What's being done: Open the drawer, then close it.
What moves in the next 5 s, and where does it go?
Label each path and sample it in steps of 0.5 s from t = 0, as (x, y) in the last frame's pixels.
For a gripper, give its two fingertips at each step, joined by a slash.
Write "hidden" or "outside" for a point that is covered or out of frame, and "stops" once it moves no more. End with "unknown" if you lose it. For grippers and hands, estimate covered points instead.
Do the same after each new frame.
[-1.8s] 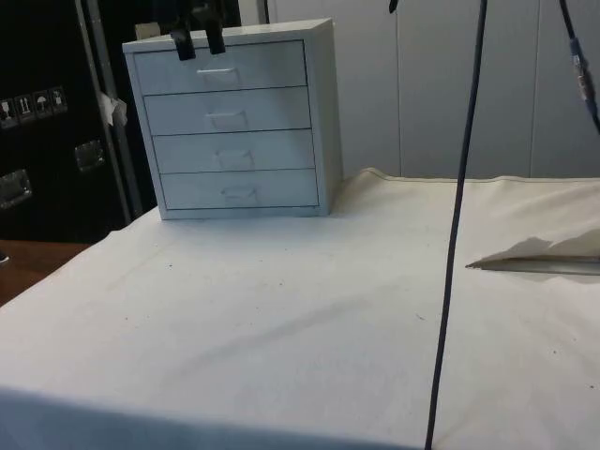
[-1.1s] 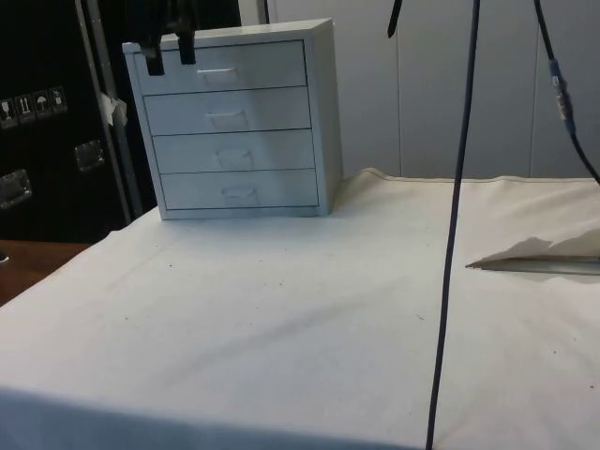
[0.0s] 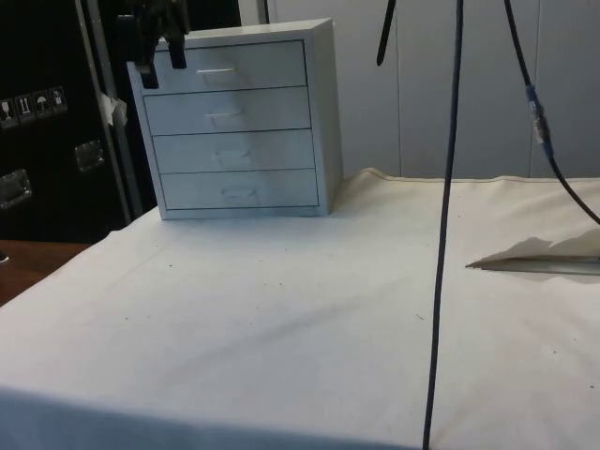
white metal drawer with handle: (223, 67) (223, 67) (223, 67) (223, 67) (223, 67) (223, 67) (223, 67) (221, 67) (218, 65) (213, 66) (205, 71)
black robot gripper: (151, 87)/(179, 67) (172, 83)/(195, 58) (180, 85)/(201, 56) (187, 85)/(205, 52) (190, 91)/(208, 56) (198, 95)/(214, 60) (203, 101)/(216, 66) (202, 93)/(211, 67) (199, 83)/(204, 65) (193, 79)/(196, 68) (183, 85)/(185, 76)

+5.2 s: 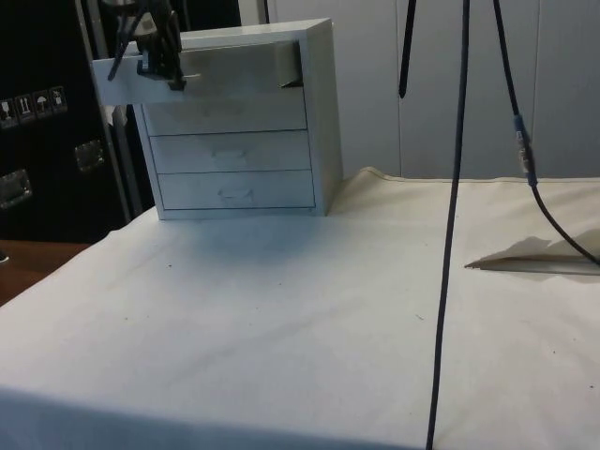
white metal drawer with handle: (202, 72) (197, 76) (192, 80) (190, 81) (196, 93) (200, 101) (200, 101) (200, 101) (200, 101) (199, 99) (197, 87)
black robot gripper: (178, 88)/(181, 79) (170, 96)/(173, 86) (162, 103)/(166, 93) (160, 104)/(164, 95) (152, 114)/(164, 83) (143, 139)/(163, 90) (142, 156)/(161, 114) (151, 146)/(157, 132) (169, 137)/(172, 130) (180, 122)/(183, 114) (180, 99)/(183, 92)

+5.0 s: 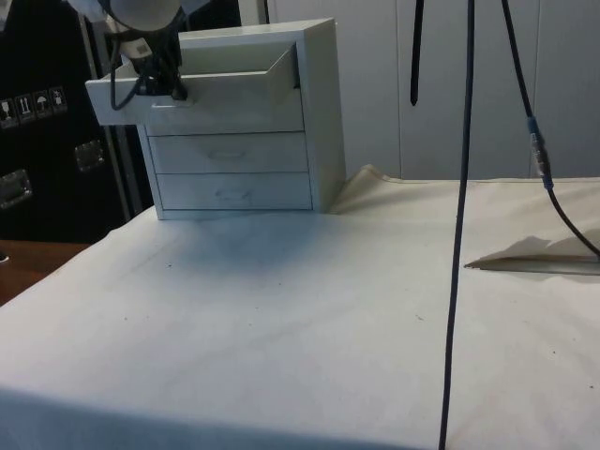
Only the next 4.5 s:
white metal drawer with handle: (197, 87) (201, 81) (208, 74) (214, 71) (218, 69) stops
black robot gripper: (180, 99)/(183, 92) (189, 87)/(191, 81) (203, 73)/(205, 67) (213, 67)/(215, 60) (215, 66)/(217, 59) (207, 71)/(210, 65) (198, 79)/(201, 73) (187, 84)/(191, 78) (176, 86)/(179, 80) (171, 86)/(174, 82)

